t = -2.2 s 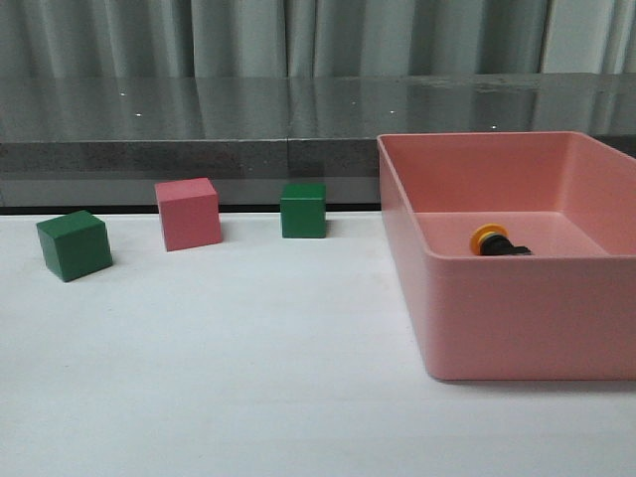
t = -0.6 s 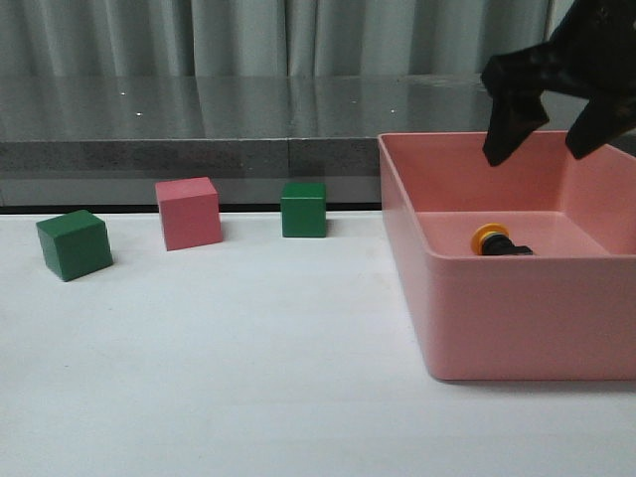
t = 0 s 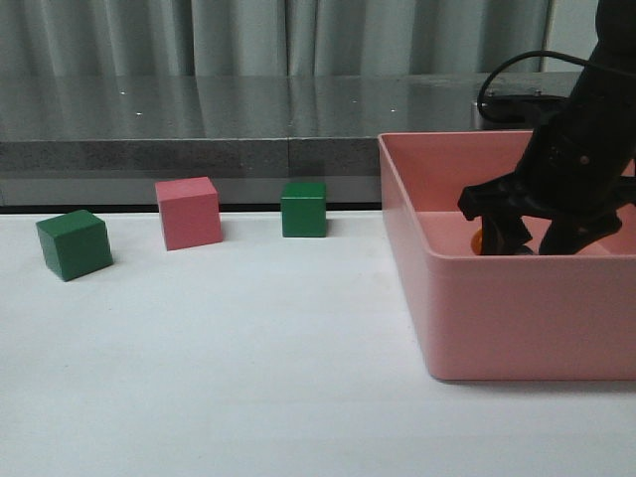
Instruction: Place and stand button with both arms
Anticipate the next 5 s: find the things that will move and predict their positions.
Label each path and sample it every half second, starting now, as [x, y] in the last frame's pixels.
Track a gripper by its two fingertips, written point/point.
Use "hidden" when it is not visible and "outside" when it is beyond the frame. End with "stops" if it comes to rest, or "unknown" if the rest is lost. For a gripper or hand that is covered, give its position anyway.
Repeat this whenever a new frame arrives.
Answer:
yellow-capped push button: [504, 250] [502, 196] [275, 102] [215, 277] [220, 295] stops
robot's right gripper: [492, 268]/[540, 264] [487, 197]/[521, 194] [277, 125]/[293, 113] [226, 287]/[236, 265] [219, 240]/[236, 218] outside outside outside stops

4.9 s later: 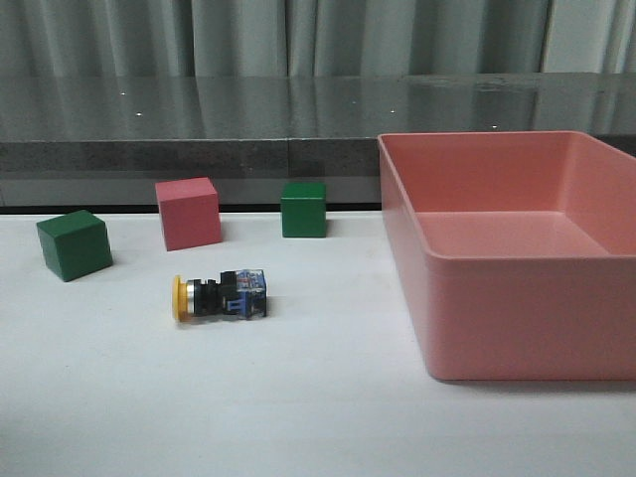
yellow-capped push button: [220, 295] [220, 295] [220, 295] [220, 295] [220, 295] [197, 243] [153, 215] [150, 262] [159, 267] stops
robot's left gripper: outside [40, 166]/[78, 165] [189, 130]/[197, 150] [209, 259]/[213, 283] [214, 297]/[216, 317] [202, 262]/[200, 276] [132, 166]/[117, 189] [152, 239]/[132, 262] [165, 208]/[131, 253] [32, 149]/[31, 155] outside

